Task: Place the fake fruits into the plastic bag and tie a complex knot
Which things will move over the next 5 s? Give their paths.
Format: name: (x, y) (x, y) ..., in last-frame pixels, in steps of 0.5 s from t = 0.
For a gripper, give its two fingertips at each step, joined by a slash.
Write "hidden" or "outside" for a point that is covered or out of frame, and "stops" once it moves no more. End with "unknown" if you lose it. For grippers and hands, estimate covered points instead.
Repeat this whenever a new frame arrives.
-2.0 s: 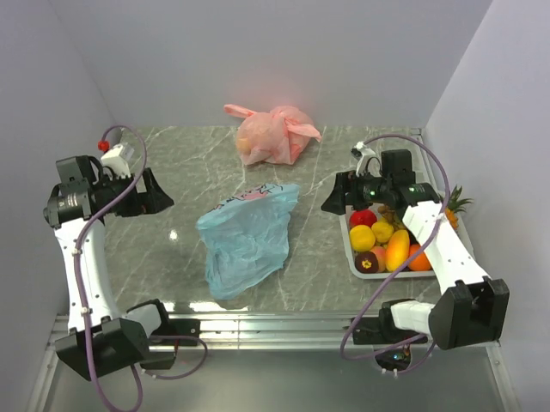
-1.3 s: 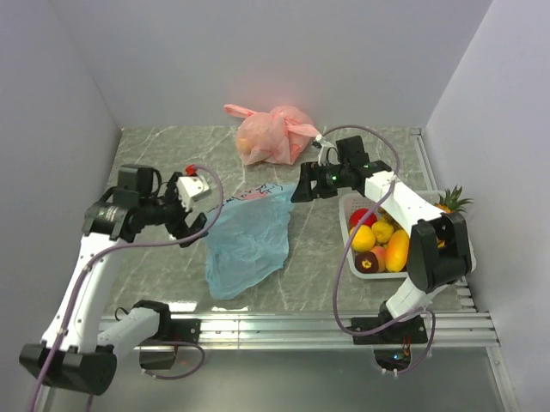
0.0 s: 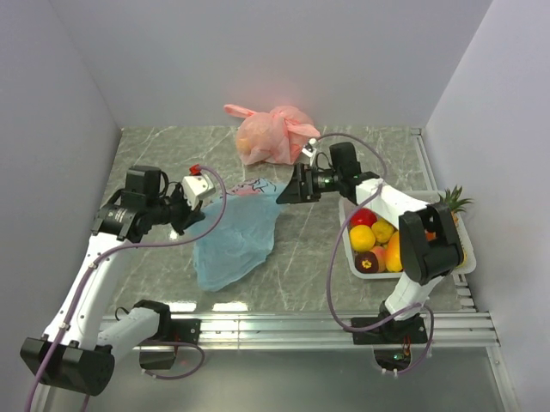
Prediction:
light blue plastic bag: (237, 232) (249, 226) (257, 239) (248, 197) (235, 185) (235, 184) (235, 183) (242, 179) (251, 199) (249, 203) (254, 208)
robot's left gripper: (205, 216)/(205, 216) (202, 211)/(202, 211) (209, 216)/(209, 216) (195, 185)/(204, 185) (184, 189)/(206, 200) (205, 208)/(222, 228) (217, 226)/(221, 229) (202, 215)/(202, 215) (209, 193)/(226, 219) (228, 194)/(247, 218) (242, 205)/(243, 205)
robot's right gripper: (277, 201)/(289, 201) (301, 196)/(301, 196) (314, 213)/(314, 213) (292, 161)/(306, 167) (291, 199)/(311, 197) (265, 193)/(289, 182) (276, 181)/(276, 181) (294, 167)/(294, 167) (289, 183)/(289, 183) (283, 182)/(283, 182) (272, 181)/(272, 181)

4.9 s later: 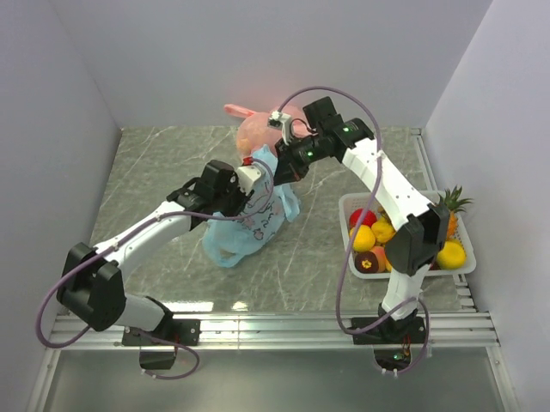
light blue plastic bag: (253, 210) (263, 191) (256, 199) (254, 204) (256, 205) (258, 206) (262, 204) (263, 208) (254, 216) (247, 220) (247, 222)
tan longan bunch: (400, 211) (400, 211) (400, 211) (400, 211) (399, 207) (389, 188) (336, 186) (288, 197) (264, 215) (261, 222) (260, 225)
robot's left gripper: (239, 203)/(244, 208) (242, 196)/(242, 196) (238, 204)/(238, 204) (237, 207)/(237, 207) (238, 207)/(238, 207) (240, 208)/(240, 208) (247, 206)/(247, 206) (256, 206)/(256, 206) (255, 212)/(255, 212) (251, 215)/(251, 215) (248, 220)/(248, 220)
robot's right gripper: (273, 183)/(273, 183) (282, 135)/(299, 127) (371, 168)/(396, 159) (391, 212)/(414, 195) (387, 213)/(395, 203) (396, 166)/(396, 166) (345, 183)/(345, 183) (290, 181)/(290, 181) (272, 228)/(282, 216) (269, 229)/(283, 208) (288, 204)/(307, 189)

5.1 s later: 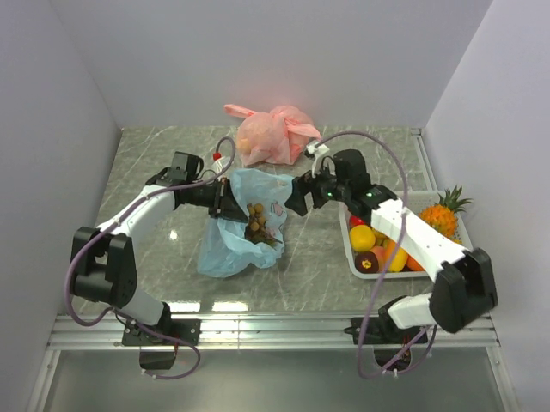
light blue plastic bag: (247, 222) (243, 224) (245, 230) (244, 227) (251, 228) (269, 225) (265, 224) (265, 223) (270, 215) stops
tan longan bunch: (260, 225) (260, 227) (260, 236) hidden hidden hidden hidden hidden (275, 237) stops
robot's left gripper: (249, 220)/(249, 220) (238, 214)/(247, 215) (254, 214)/(256, 246) (265, 259)/(261, 290) (269, 256)/(269, 256) (264, 261)/(264, 261) (244, 187)/(262, 212) (234, 205)/(249, 211) (245, 205)/(245, 205) stops
robot's right gripper: (286, 204)/(305, 189) (280, 195)/(280, 195) (281, 194)/(281, 194) (284, 197)/(284, 197) (290, 171)/(290, 171) (288, 162)/(288, 162) (284, 175)/(284, 175) (281, 173)/(281, 173) (297, 176)/(314, 165) (363, 209)/(385, 196) (435, 199)/(469, 207)

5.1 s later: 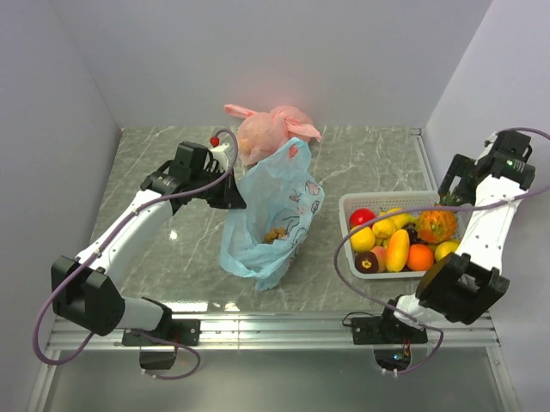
toy pineapple: (443, 215) (442, 216) (440, 217) (410, 207) (361, 187) (312, 167) (280, 200) (269, 207) stops
yellow-orange mango: (397, 251) (397, 251) (397, 251) (397, 251) (397, 251) (397, 251) (397, 251) (397, 251) (397, 251) (397, 251) (390, 222)
robot's right gripper: (443, 196)/(476, 210) (450, 190)/(473, 212) (439, 195)/(459, 217) (445, 201)/(445, 201) (424, 145)/(425, 145) (296, 139)/(297, 138) (258, 191)/(264, 179) (257, 204)/(267, 171) (343, 192)/(364, 172) (385, 232)/(410, 234) (389, 238)/(405, 240)

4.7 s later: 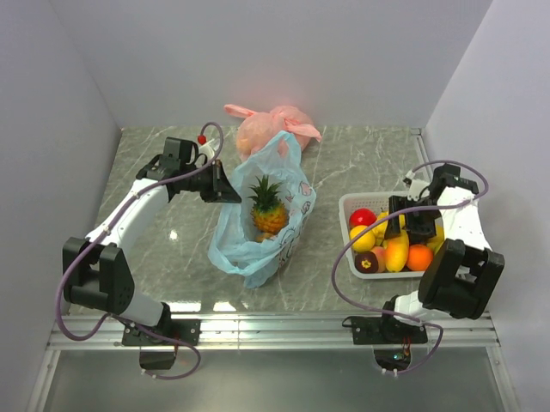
yellow-orange mango: (397, 251) (385, 203) (322, 200) (247, 227) stops
yellow pear: (383, 227) (383, 227) (383, 227) (383, 227) (383, 227) (383, 226) (386, 209) (305, 196) (259, 222) (253, 235) (253, 235)
robot's right gripper: (386, 238)/(408, 240) (395, 214)/(411, 215) (303, 156)/(314, 147) (276, 180)/(294, 162) (377, 211)/(402, 200) (380, 233)/(401, 220) (384, 227)/(396, 218) (297, 185)/(304, 169) (274, 223)/(285, 200) (390, 206)/(411, 193) (386, 247)/(403, 232)

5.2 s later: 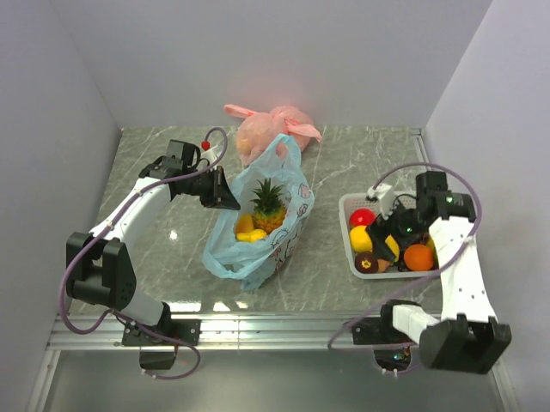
dark maroon fruit: (366, 263) (366, 263) (368, 256) (371, 222) (283, 178) (247, 236) stops
yellow lemon: (435, 233) hidden hidden (435, 233) hidden hidden (435, 233) (435, 233) (436, 235) (414, 205) (304, 185)
robot's right gripper: (373, 256)/(389, 236) (361, 271)/(377, 253) (363, 270)/(374, 259) (372, 226)/(384, 214) (280, 192)/(286, 176) (305, 198)/(321, 177) (427, 219)/(461, 208) (439, 248)/(472, 241) (434, 259)/(462, 256) (436, 223)/(461, 216) (288, 201)/(297, 178)

